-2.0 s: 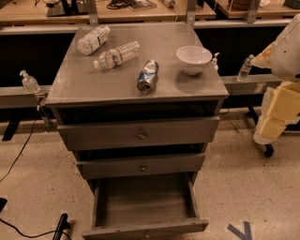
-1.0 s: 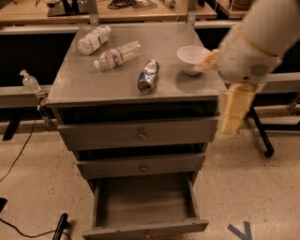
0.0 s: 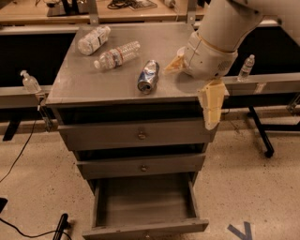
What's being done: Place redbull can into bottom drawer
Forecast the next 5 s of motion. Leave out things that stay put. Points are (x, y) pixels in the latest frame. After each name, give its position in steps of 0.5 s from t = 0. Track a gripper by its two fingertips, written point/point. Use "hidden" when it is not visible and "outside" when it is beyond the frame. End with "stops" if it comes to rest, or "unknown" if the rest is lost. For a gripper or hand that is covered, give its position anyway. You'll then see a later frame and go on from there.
blue and silver Red Bull can: (148, 76) (148, 76) (148, 76) (148, 76) (148, 76) (148, 76) (148, 76) (148, 75) (147, 74) (145, 68) (148, 84)
robot gripper with yellow fingers: (163, 72)/(210, 129) (139, 67)/(194, 113) (124, 66)/(185, 106) (124, 61)/(189, 87) (125, 57)/(189, 72) (124, 63)/(182, 74) (129, 72)/(178, 79) (131, 74)/(168, 79) (134, 76)/(157, 79) (132, 70)/(155, 74) (135, 86)/(158, 90)

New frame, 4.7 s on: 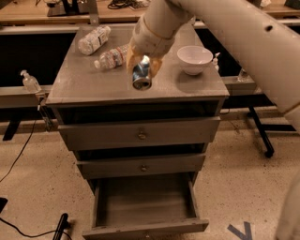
blue and silver Red Bull can: (142, 70) (151, 91) (151, 101) (152, 111) (158, 133) (154, 146) (150, 159) (151, 172) (162, 185) (156, 184) (155, 186)
robot gripper with yellow fingers: (129, 73)/(152, 77) (138, 92)/(160, 97) (139, 101)/(161, 107) (140, 109)/(162, 117) (148, 127)/(171, 139) (146, 140)/(165, 154) (144, 152)/(160, 170) (147, 164)/(159, 185) (160, 175)/(165, 198) (154, 174)/(155, 197) (152, 176)/(153, 197)

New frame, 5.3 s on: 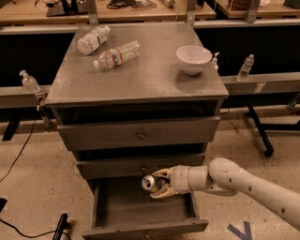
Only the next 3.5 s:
blue and silver Red Bull can: (152, 184) (148, 186) (150, 191) (154, 195) (157, 195) (151, 193) (142, 193) (141, 193)
robot gripper with yellow fingers: (151, 175)/(150, 196) (147, 178)/(145, 198) (149, 184)/(145, 202) (152, 188)/(148, 206) (155, 187)/(150, 204) (149, 186)/(145, 203) (142, 186)/(137, 202) (142, 187)/(137, 202)

